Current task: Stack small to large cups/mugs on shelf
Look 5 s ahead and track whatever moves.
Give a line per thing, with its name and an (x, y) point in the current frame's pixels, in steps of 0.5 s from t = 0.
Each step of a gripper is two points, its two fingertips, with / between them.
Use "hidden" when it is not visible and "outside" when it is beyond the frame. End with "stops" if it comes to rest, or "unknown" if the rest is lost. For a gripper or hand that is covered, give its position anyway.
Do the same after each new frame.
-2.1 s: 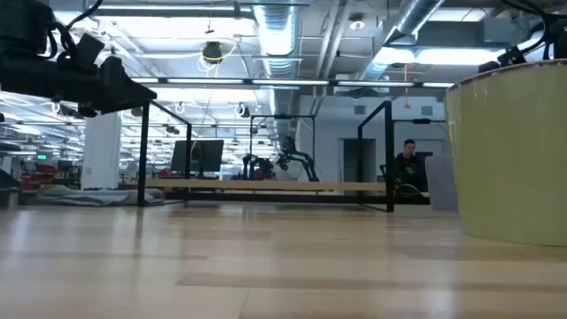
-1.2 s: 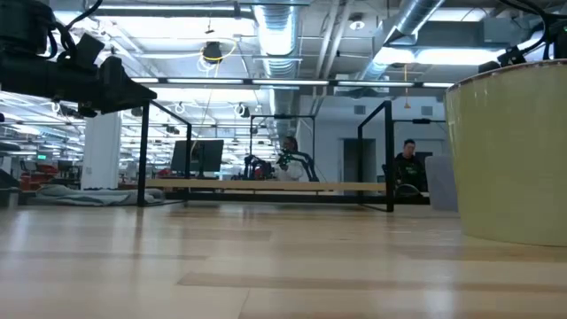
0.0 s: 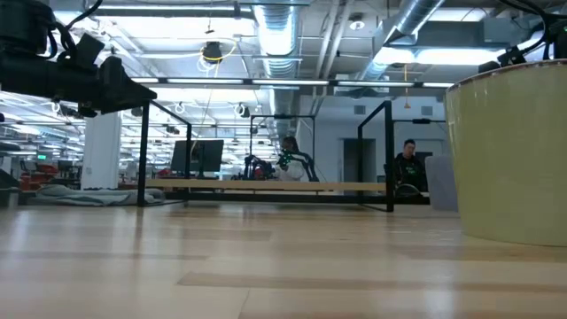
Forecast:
robot's right gripper: (443, 105)/(451, 113) (443, 105)/(451, 113) (443, 105)/(451, 113) (443, 105)/(451, 113) (443, 105)/(451, 113) (443, 105)/(451, 113) (443, 105)/(451, 113) (443, 105)/(451, 113) (443, 75)/(448, 85) (468, 3)/(470, 16) (460, 55)/(467, 69)

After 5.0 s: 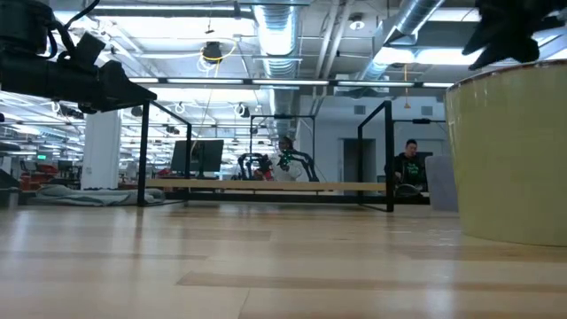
yellow mug with white handle: (526, 153) (526, 153) (526, 153) (524, 153) (522, 153) (520, 153) (520, 153) (520, 153) (519, 153) (518, 153) (514, 153)
robot's right gripper: (461, 57)/(469, 71) (466, 63)/(476, 78) (486, 73)/(496, 87) (565, 85)/(557, 99) outside outside outside outside outside/(565, 134) outside outside

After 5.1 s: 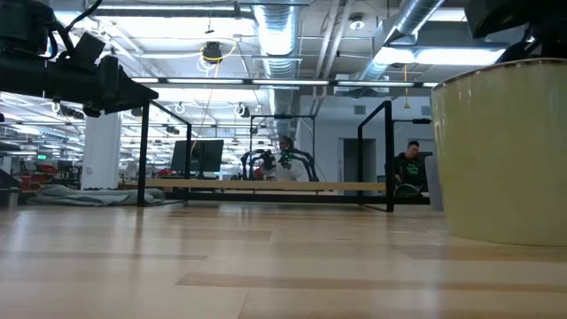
yellow mug with white handle: (513, 153) (493, 153) (432, 131) (349, 83) (328, 104) (323, 120) (320, 129) (322, 140) (325, 151) stops
robot's right gripper: outside outside/(565, 139) (486, 107)/(485, 113) (376, 64)/(381, 69) (340, 87)/(346, 90) (327, 111)/(334, 111) (326, 111)/(333, 111) (327, 132)/(334, 132) (328, 140)/(335, 139) stops

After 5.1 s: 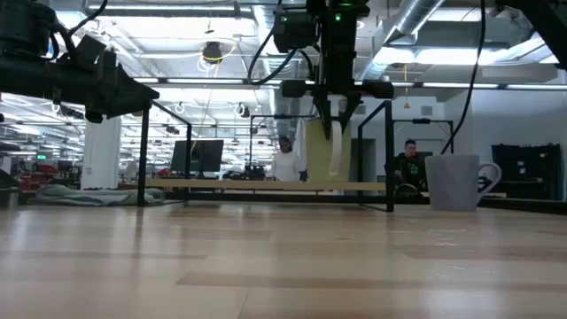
robot's right gripper: (326, 139)/(337, 139) (325, 139)/(339, 139) (321, 140)/(342, 140) (318, 140)/(345, 140) (317, 140)/(345, 140) (311, 127)/(342, 132) (280, 31)/(298, 45) (325, 44)/(334, 39) outside outside (394, 46)/(382, 67)

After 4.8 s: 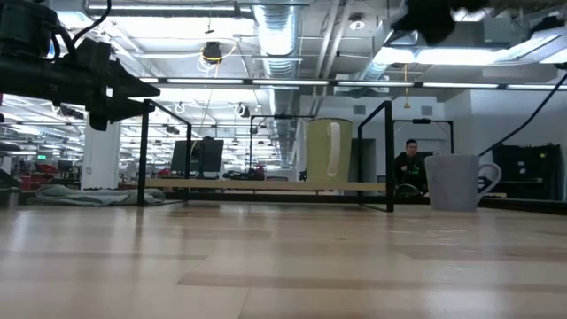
robot's right gripper: (403, 6)/(389, 30) (367, 32)/(354, 58) outside/(345, 18) (323, 4)/(299, 32) (227, 40)/(217, 64) (153, 22)/(154, 51) (142, 1)/(145, 34) outside/(140, 15) (71, 5)/(87, 41) (72, 17)/(86, 48) (23, 37)/(48, 68)

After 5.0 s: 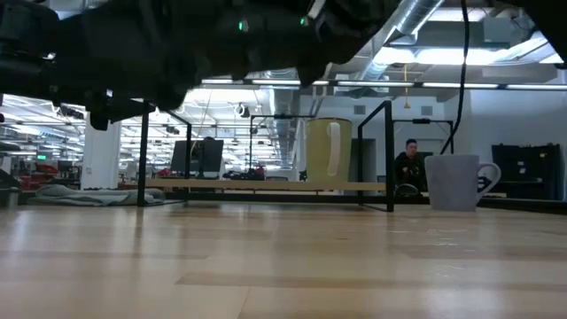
robot's left gripper: (155, 109)/(160, 96) (156, 113)/(160, 100) (157, 108)/(158, 95) (159, 91)/(150, 78) (158, 101)/(157, 92) (155, 110)/(157, 103) (143, 116)/(148, 110) (142, 119)/(147, 111) (137, 130)/(144, 118) (136, 134)/(142, 119) (129, 120)/(130, 97)
robot's right gripper: (23, 37)/(48, 68) (12, 27)/(38, 63) (85, 39)/(99, 67) (159, 58)/(157, 85) (179, 70)/(179, 90) (178, 69)/(177, 89) (179, 71)/(179, 91) (182, 75)/(181, 95) (183, 76)/(182, 96) (188, 83)/(187, 102) (189, 85)/(188, 104)

